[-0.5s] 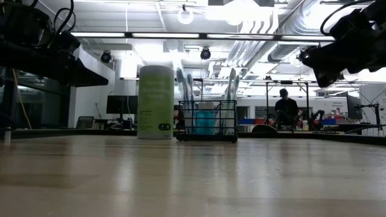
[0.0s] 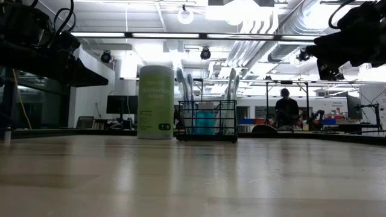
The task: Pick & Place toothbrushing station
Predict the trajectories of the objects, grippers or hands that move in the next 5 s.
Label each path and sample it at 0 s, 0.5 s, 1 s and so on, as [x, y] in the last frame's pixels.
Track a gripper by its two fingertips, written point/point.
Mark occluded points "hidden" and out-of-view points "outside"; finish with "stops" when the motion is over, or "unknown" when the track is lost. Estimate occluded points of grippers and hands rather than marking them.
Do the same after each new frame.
robot's left gripper: [107, 87]/[107, 86] [107, 87]/[107, 86] [107, 87]/[107, 86] [108, 82]/[108, 81] [109, 80]/[109, 78] [109, 80]/[109, 78] [109, 80]/[109, 78] [107, 78]/[107, 76] [107, 77]/[107, 74] [108, 74]/[108, 71] [108, 74]/[108, 71]

